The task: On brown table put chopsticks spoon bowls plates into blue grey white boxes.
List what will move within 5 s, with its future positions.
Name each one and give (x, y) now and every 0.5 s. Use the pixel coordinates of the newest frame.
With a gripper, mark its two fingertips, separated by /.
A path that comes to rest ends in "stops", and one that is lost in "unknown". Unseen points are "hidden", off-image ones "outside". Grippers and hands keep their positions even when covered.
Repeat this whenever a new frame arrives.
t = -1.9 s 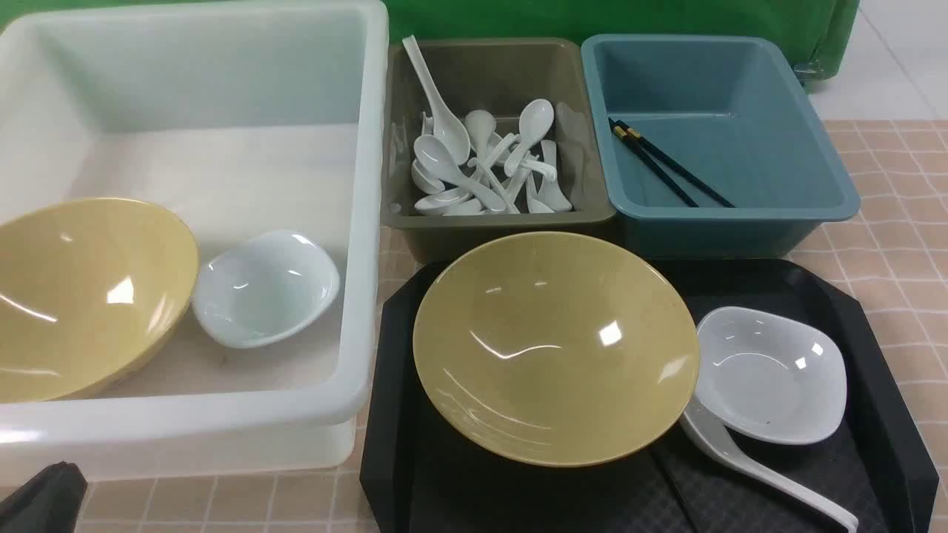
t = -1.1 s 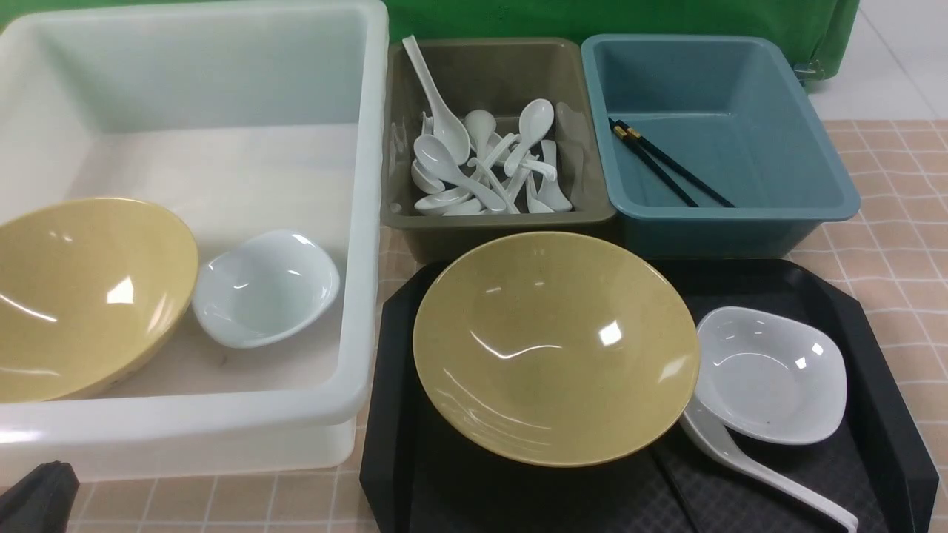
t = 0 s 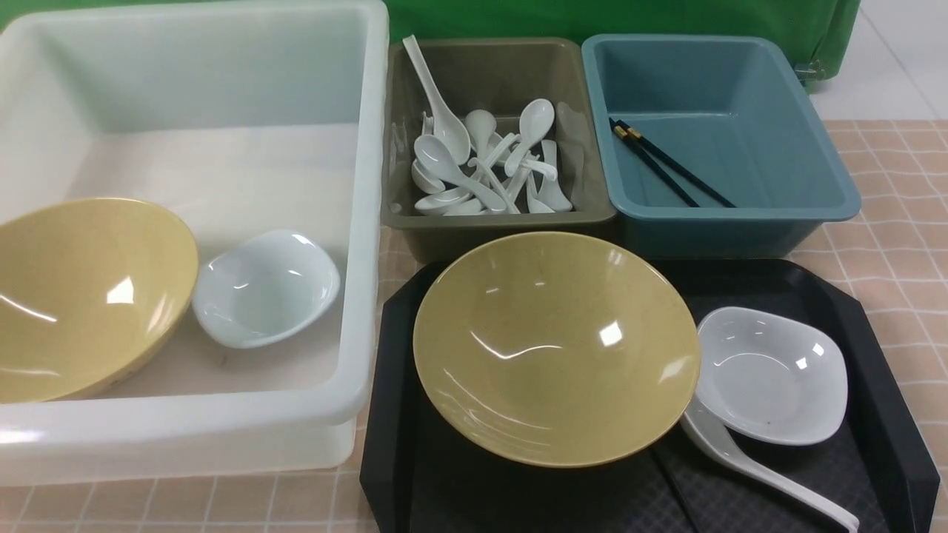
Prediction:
large yellow bowl: (555, 349) (555, 349) (555, 349) (555, 349) (555, 352) (575, 369) (575, 367) (583, 372) (598, 223) (126, 170) (49, 243)
large yellow bowl: (62, 301) (62, 301) (62, 301) (62, 301) (62, 301) (62, 301) (62, 301) (62, 301) (62, 301) (62, 301) (87, 295)
white soup spoon: (752, 463) (752, 463) (752, 463) (752, 463) (752, 463) (760, 466) (760, 466) (764, 469) (730, 466) (745, 459) (751, 454)
robot's left gripper: outside outside (202, 211)/(202, 211) (502, 256)/(502, 256) (631, 417)/(631, 417) (608, 329)/(610, 329) (450, 283)/(489, 307) (471, 314)/(485, 322) (510, 158)/(511, 158) outside outside
robot's right gripper: outside outside outside (821, 470)/(824, 467) (814, 459)/(818, 456) stops

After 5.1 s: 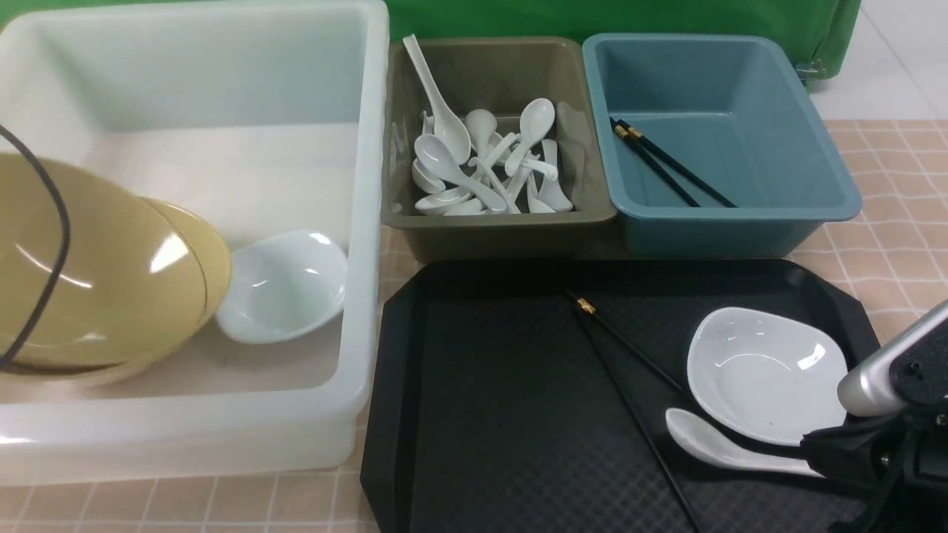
large yellow bowl: (59, 262) (92, 284) (92, 284) (92, 284) (92, 284) (92, 284) (92, 284) (92, 284) (86, 285) (77, 286) (67, 287)
large yellow bowl: (93, 293) (93, 301) (93, 301) (93, 301) (93, 301) (93, 301) (93, 301) (93, 301) (88, 301) (78, 301) (69, 302)
small white dish: (769, 375) (769, 375) (769, 375) (769, 375) (770, 376) (768, 376) (744, 364) (613, 234) (465, 187) (387, 229) (308, 272)
white soup spoon: (751, 453) (751, 460) (742, 465) (748, 465) (752, 470) (752, 468) (752, 477) stops
robot's left gripper: outside outside (88, 205)/(88, 205) (34, 267)/(35, 267) outside outside outside outside stops
robot's right gripper: (812, 456)/(817, 452) (812, 455)/(817, 452) (802, 469)/(814, 461) (789, 389)/(845, 384) (777, 383)/(833, 388) (799, 395)/(858, 400) (775, 383)/(818, 391) (737, 219)/(745, 218) (359, 157)/(367, 153) (313, 206)/(319, 200) (290, 231)/(302, 224)

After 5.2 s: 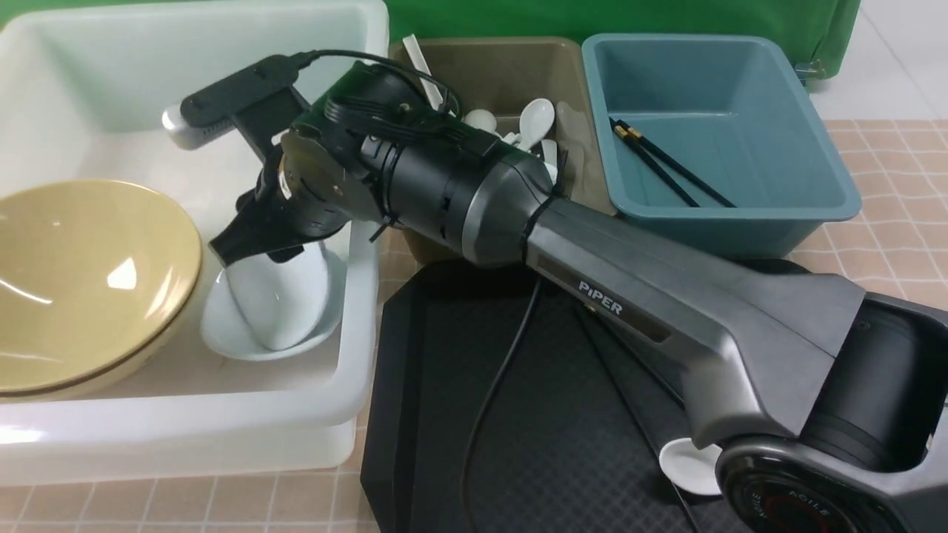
white soup spoon: (752, 478) (752, 478) (752, 478) (744, 484) (764, 463) (652, 195) (510, 128) (464, 173) stops
black chopstick with gold band: (668, 388) (668, 388) (668, 388) (667, 386) (670, 385) (670, 385) (670, 385) (670, 385) (670, 385) (657, 392) (636, 394)
robot's right gripper: (271, 234)/(312, 211) outside (804, 512)/(851, 467) (782, 524)/(812, 496) (803, 509)/(812, 501) (653, 176)/(664, 170) (500, 154)/(513, 150) (562, 188)/(597, 164) (643, 382)/(670, 366) (614, 400)/(660, 369) (586, 401)/(596, 392)

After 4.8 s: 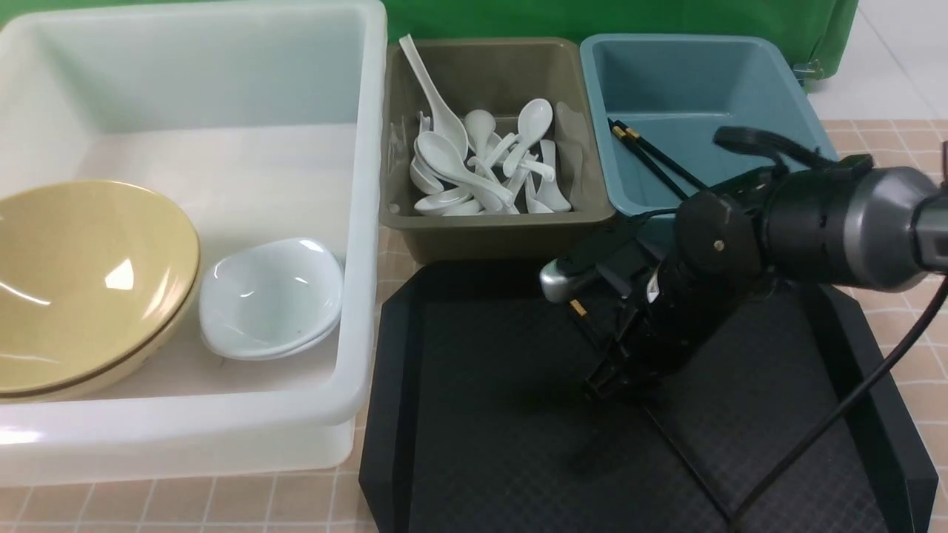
black chopstick with gold band: (646, 398) (625, 389) (610, 348) (635, 265) (662, 184) (675, 163) (682, 164) stops
black chopstick: (655, 423) (641, 417) (633, 378) (634, 274) (636, 170) (659, 149) (690, 158) stops
robot's right gripper: (612, 404)/(638, 384) (578, 404)/(588, 394) (579, 348)/(590, 338) outside (641, 96)/(661, 91) (685, 55)/(715, 47) outside outside outside outside outside

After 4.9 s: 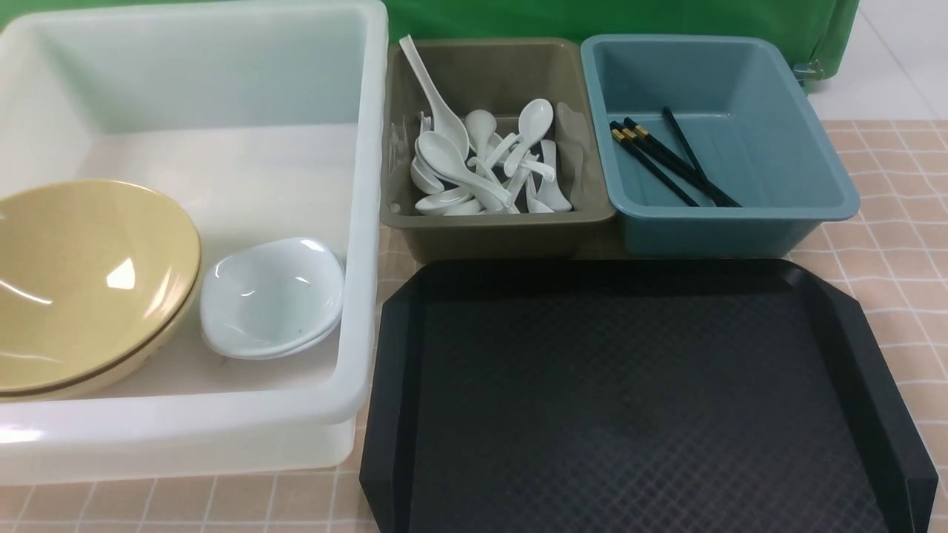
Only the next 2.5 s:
robot's left gripper: outside outside (24, 437)/(24, 437) (68, 479)/(69, 479) stops

